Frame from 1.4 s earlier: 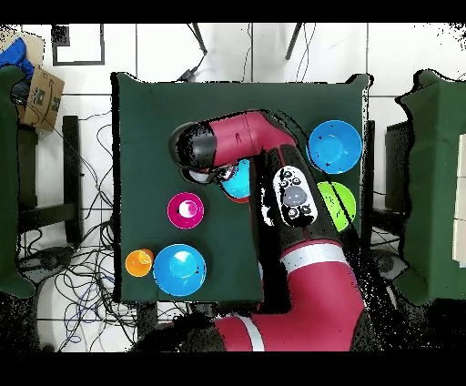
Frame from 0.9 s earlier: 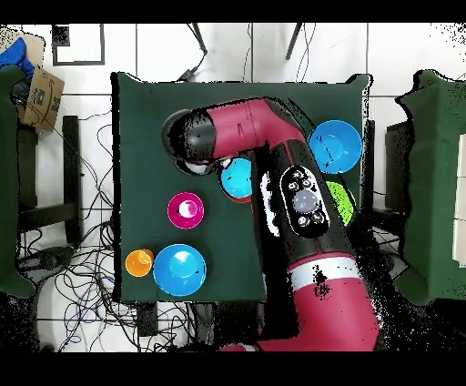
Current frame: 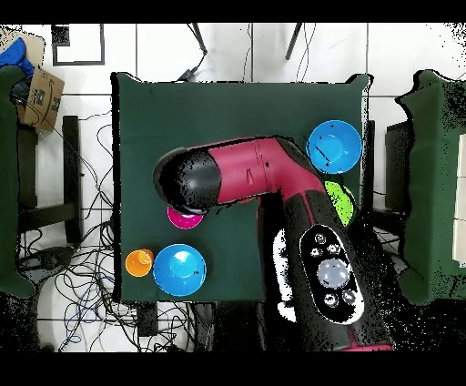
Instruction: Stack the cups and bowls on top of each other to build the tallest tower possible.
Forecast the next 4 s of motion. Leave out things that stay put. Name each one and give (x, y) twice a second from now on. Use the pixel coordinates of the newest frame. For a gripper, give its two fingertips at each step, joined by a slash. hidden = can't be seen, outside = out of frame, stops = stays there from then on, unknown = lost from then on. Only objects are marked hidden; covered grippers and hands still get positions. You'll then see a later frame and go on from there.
gripper: (204, 179)/(219, 187) (196, 191)/(211, 199) (192, 190)/(208, 197) (191, 188)/(207, 195) stops

